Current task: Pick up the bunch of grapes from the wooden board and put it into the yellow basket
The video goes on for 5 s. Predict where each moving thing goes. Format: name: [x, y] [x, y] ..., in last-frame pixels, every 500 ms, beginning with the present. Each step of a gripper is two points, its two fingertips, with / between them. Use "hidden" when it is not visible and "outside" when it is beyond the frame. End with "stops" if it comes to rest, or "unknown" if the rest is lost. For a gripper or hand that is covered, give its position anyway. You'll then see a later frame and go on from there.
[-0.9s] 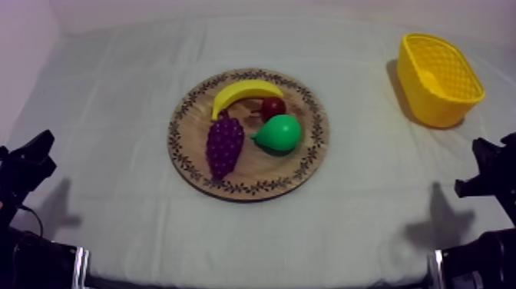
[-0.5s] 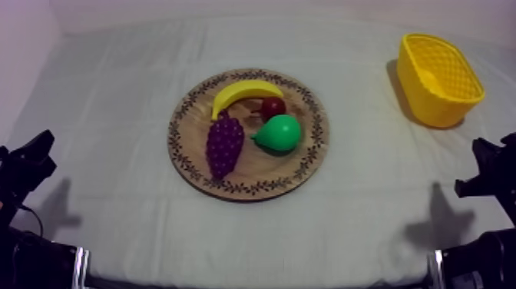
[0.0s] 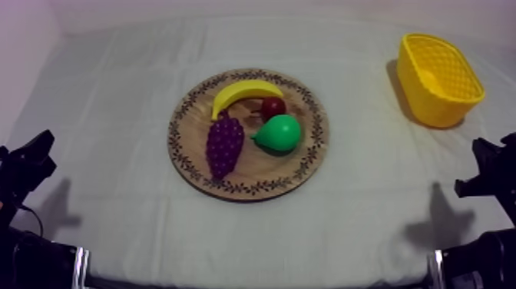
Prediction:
robot's right gripper: [481, 146]/[482, 146] [479, 145]/[480, 145] [479, 101]/[480, 101] [438, 23]/[439, 22] outside outside [208, 12]/[209, 12] [215, 65]/[217, 64] [191, 90]/[257, 68] [196, 125]/[256, 100] [197, 143]/[251, 122]

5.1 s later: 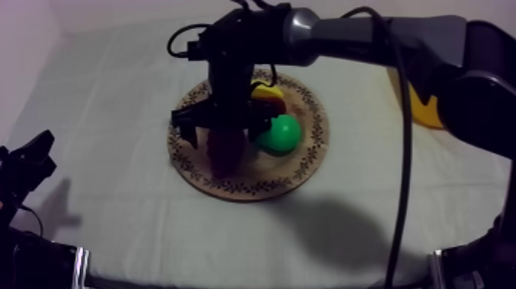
purple bunch of grapes: [225, 145] [224, 146] [228, 132] [275, 69] [348, 28] [421, 20] [460, 31] [446, 65] [435, 79] [431, 82] [431, 82]
robot's right gripper: [198, 144]/[251, 124] [204, 149]/[254, 129] [208, 140]/[244, 125] [247, 66]/[285, 52] outside outside [449, 23]/[476, 23] [433, 63]/[458, 62] [426, 56]/[457, 54] [463, 40]/[497, 42] [490, 57]/outside

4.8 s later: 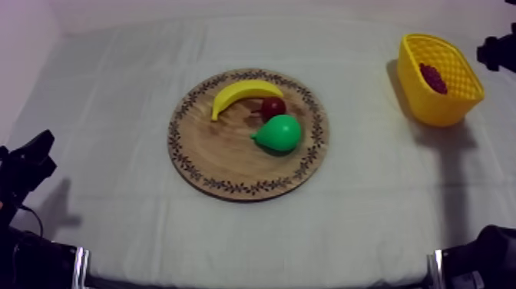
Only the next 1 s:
robot's right gripper: [482, 52]/[514, 54] [495, 78]/outside [486, 129]/[498, 128]

